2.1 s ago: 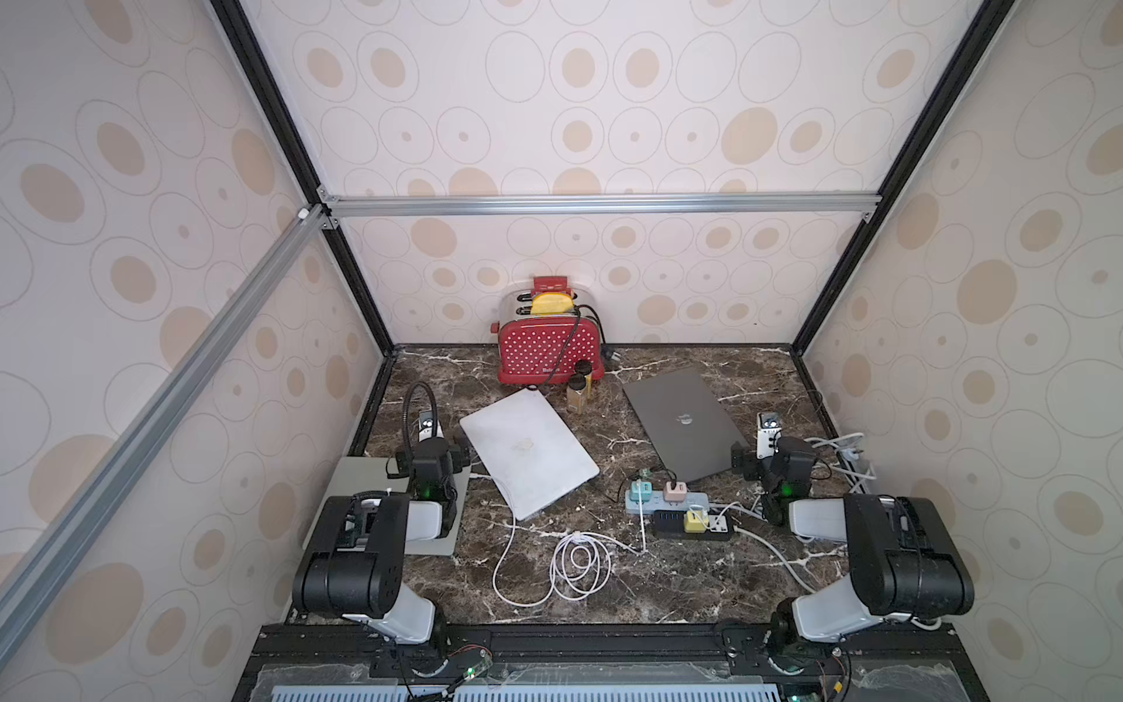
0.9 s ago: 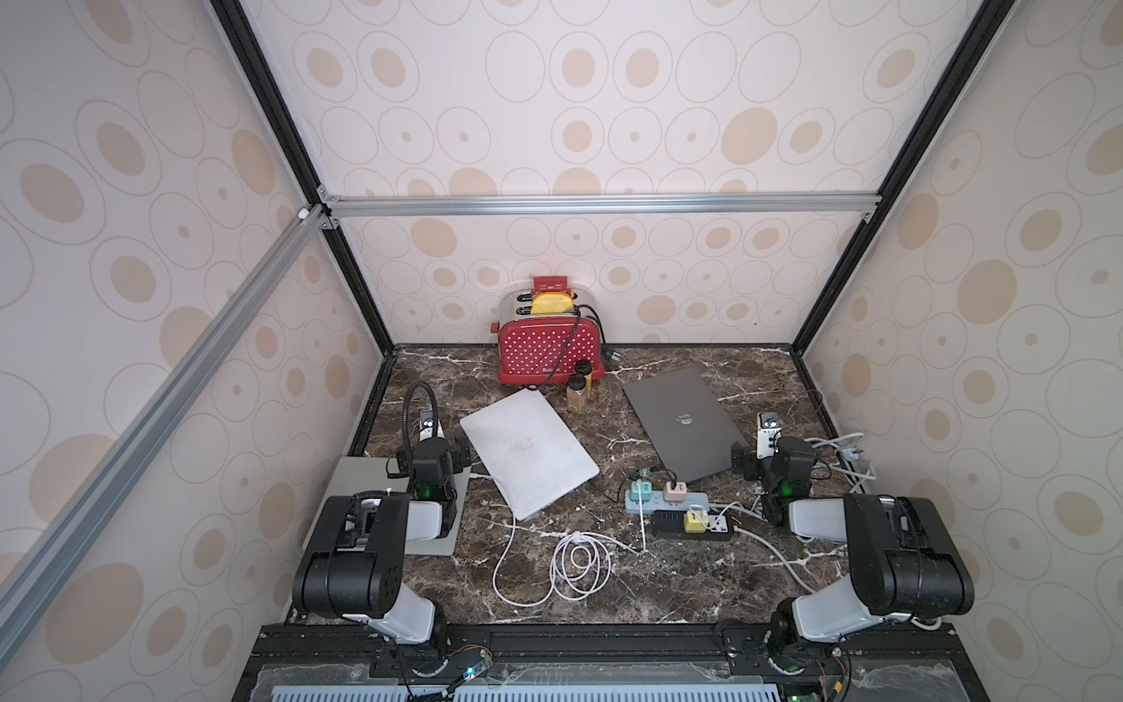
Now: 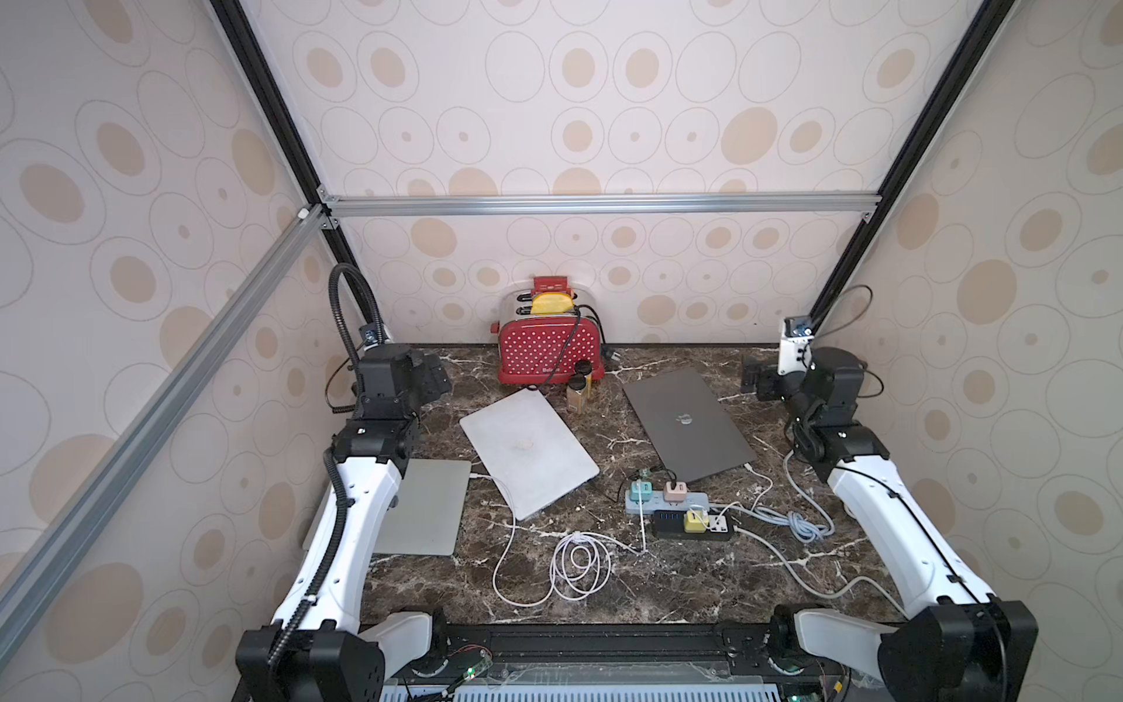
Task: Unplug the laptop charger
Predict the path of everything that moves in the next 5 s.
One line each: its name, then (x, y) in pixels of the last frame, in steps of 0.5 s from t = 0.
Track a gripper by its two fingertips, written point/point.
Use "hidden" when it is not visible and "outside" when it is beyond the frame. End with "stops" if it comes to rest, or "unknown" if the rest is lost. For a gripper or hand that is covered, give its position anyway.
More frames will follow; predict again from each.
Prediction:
coiled white charging cable: (572, 560) (572, 560) (572, 560) (572, 560) (572, 560) (572, 560) (573, 560) (577, 563) (586, 573) (596, 582) (597, 583)
robot's left gripper: (386, 381)/(433, 361) (413, 472)/(461, 457) (426, 497)/(471, 486) (424, 517)/(468, 507) (418, 515)/(463, 506) (419, 521)/(464, 512) (419, 521)/(464, 512) (417, 521)/(461, 513) (416, 523)/(461, 516) (441, 499)/(483, 485) (497, 476)/(535, 469)
robot's right gripper: (743, 360)/(793, 354) (545, 445)/(569, 410) (518, 492)/(535, 467) (498, 497)/(511, 477) (500, 486)/(505, 478) (503, 489)/(506, 485) (503, 496)/(510, 485) (510, 490)/(510, 490) (548, 490)/(548, 490) (563, 524)/(573, 505) (624, 461)/(645, 442)

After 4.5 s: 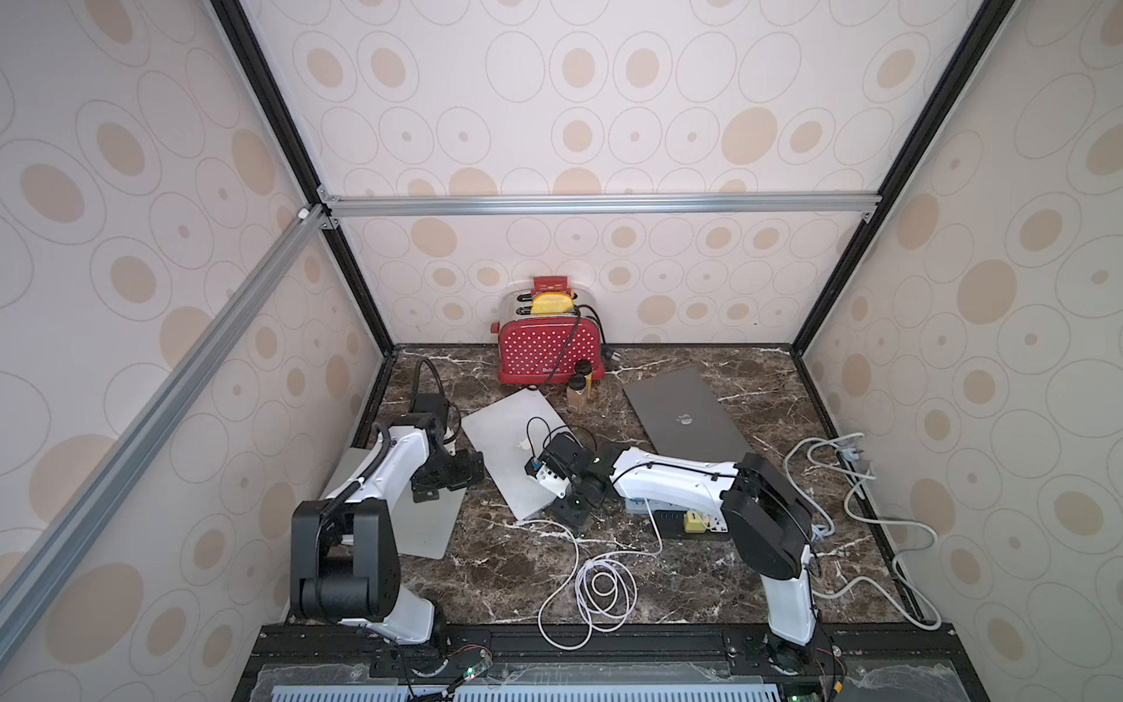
robot's left gripper: (443, 497)/(485, 482) (504, 475)/(542, 469) (584, 484)/(621, 483) (596, 483)/(633, 480) (601, 488)/(637, 484) (611, 493)/(647, 491) (604, 491)/(640, 489) (587, 478)/(623, 472) (596, 485)/(630, 480) (600, 491)/(634, 485) (594, 465)/(628, 460)
robot's right gripper: (561, 521)/(573, 501) (631, 461)/(653, 443) (638, 507)/(656, 492) (642, 500)/(643, 500) (643, 501)/(643, 500) (649, 498)/(650, 497) (635, 477)/(636, 476) (636, 480)/(636, 480) (634, 481)/(635, 481) (630, 479)/(631, 479) (636, 503)/(636, 503)

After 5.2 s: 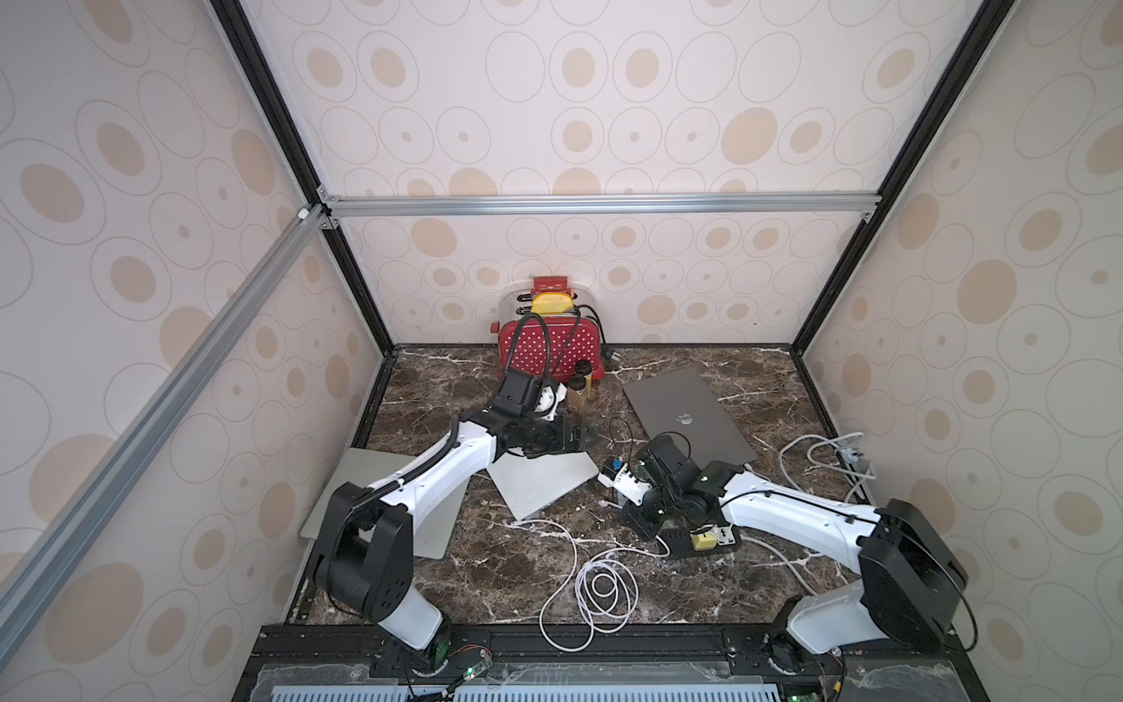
robot's left gripper: (566, 448)/(600, 441) (533, 447)/(569, 440) (601, 482)/(642, 488) (618, 485)/(652, 488) (623, 484)/(652, 488) (628, 487)/(654, 489) (626, 488)/(649, 490) (623, 479)/(646, 481) stops
robot's right gripper: (620, 522)/(620, 522) (598, 536)/(611, 516) (660, 484)/(687, 467) (667, 508)/(692, 500) (662, 495)/(684, 487) (659, 494)/(676, 488) stops

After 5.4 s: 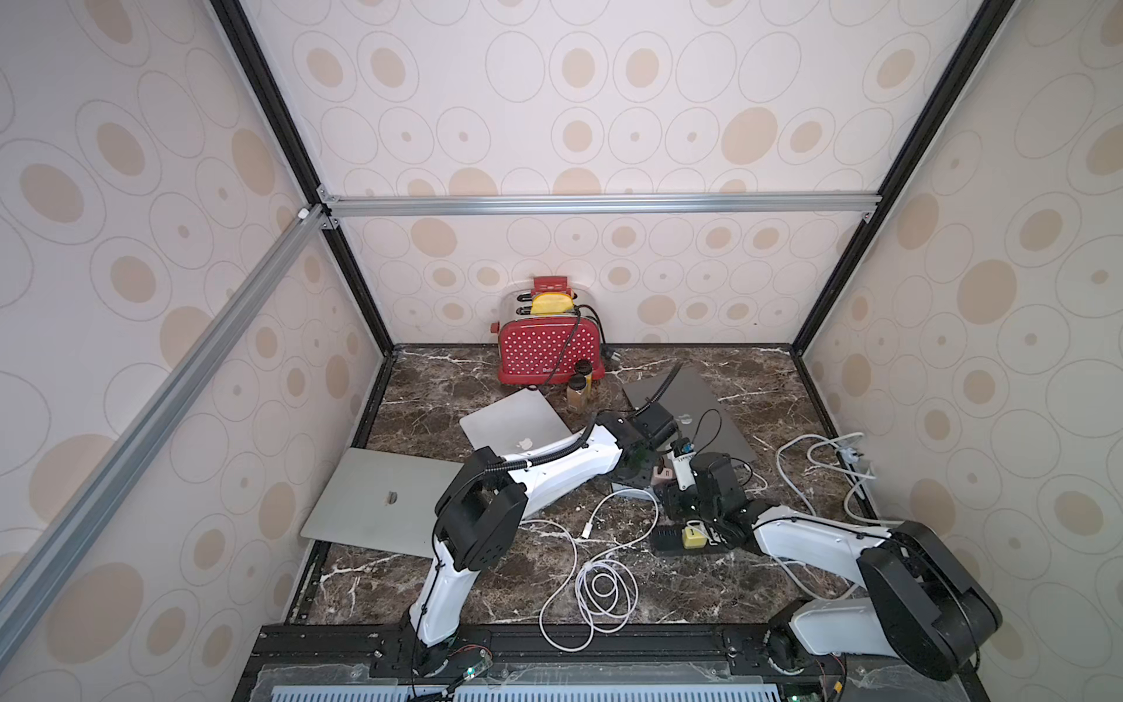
robot's left gripper: (621, 475)/(638, 478) (617, 479)/(633, 480) (612, 476)/(628, 478) (623, 476)/(640, 479) (598, 487)/(616, 491) (536, 532)/(553, 536) (537, 540)/(554, 544) (538, 523)/(576, 530) (584, 480)/(618, 482) (543, 476)/(577, 474) (526, 493)/(560, 493)
robot's right gripper: (656, 491)/(670, 487) (653, 491)/(666, 487) (648, 489)/(661, 484) (647, 486)/(660, 482) (647, 483)/(660, 479) (658, 488)/(672, 484) (669, 499)/(686, 494) (674, 493)/(694, 486) (653, 467)/(671, 458) (615, 449)/(630, 437) (584, 488)/(599, 477)

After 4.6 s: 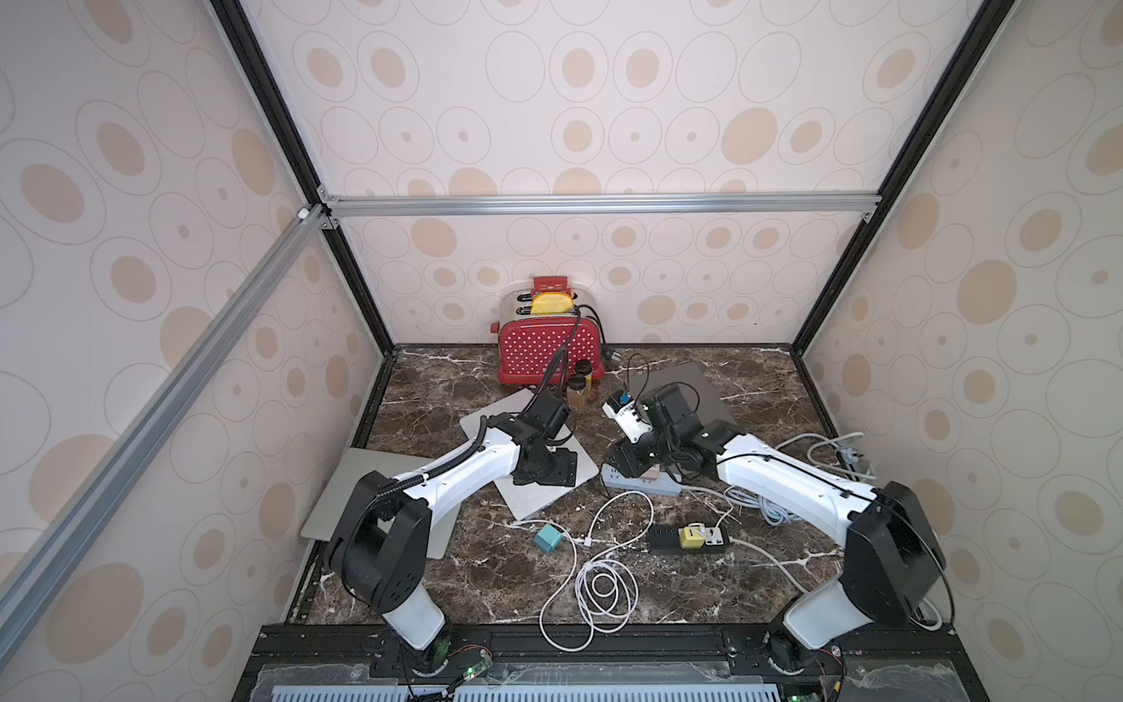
robot's left gripper: (540, 477)/(573, 476) (527, 496)/(560, 496) (533, 498)/(565, 497) (534, 490)/(566, 489) (537, 487)/(569, 486) (540, 488)/(578, 488) (541, 486)/(579, 487) (544, 485)/(580, 483) (553, 479)/(586, 474) stops
robot's right gripper: (605, 459)/(621, 448) (585, 487)/(600, 476) (585, 490)/(600, 480) (592, 492)/(602, 484) (596, 491)/(597, 490) (598, 491)/(598, 491) (605, 490)/(605, 490) (611, 500)/(618, 494) (591, 490)/(596, 487) (595, 489)/(597, 488) (608, 501)/(614, 495)

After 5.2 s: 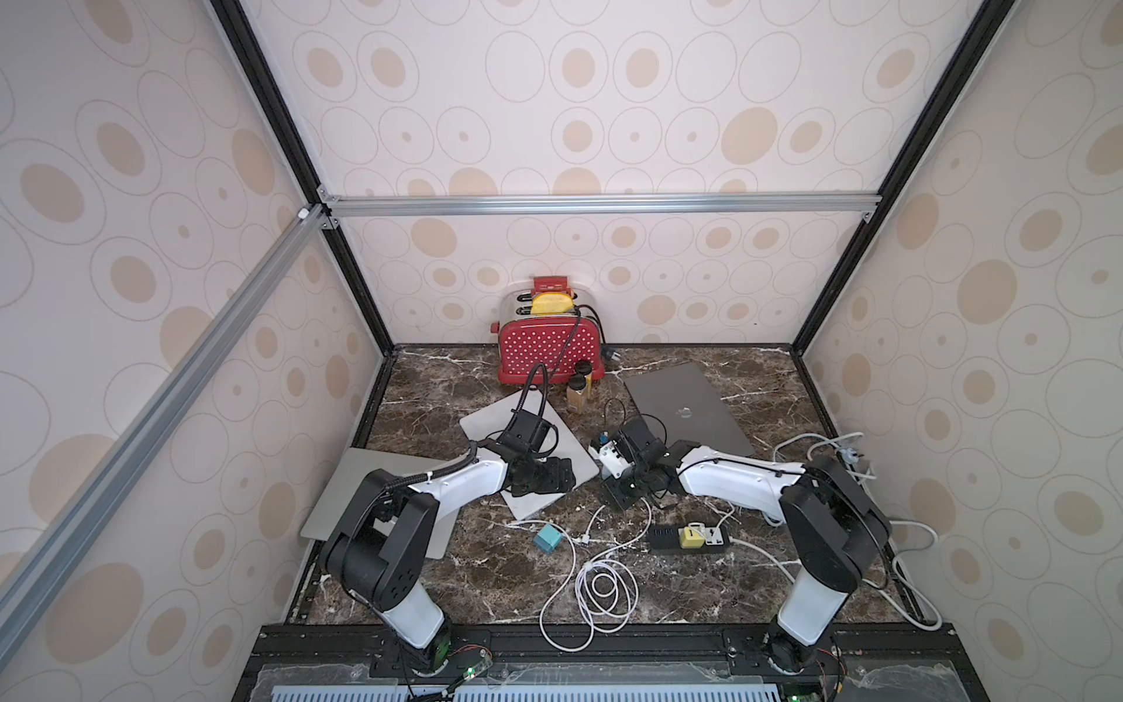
robot's left gripper: (542, 485)/(575, 480) (570, 471)/(607, 473) (621, 458)/(652, 461) (632, 463)/(658, 465) (648, 461)/(658, 461) (645, 455)/(647, 455) (645, 459)/(646, 459) (643, 461)/(644, 462) (642, 465)/(643, 465) (640, 468)/(641, 468) (634, 472)/(636, 472)
robot's right gripper: (601, 501)/(616, 489) (651, 461)/(671, 452) (659, 491)/(675, 482) (653, 481)/(668, 470) (644, 477)/(655, 467) (643, 474)/(651, 468) (646, 477)/(655, 471) (644, 467)/(653, 462) stops

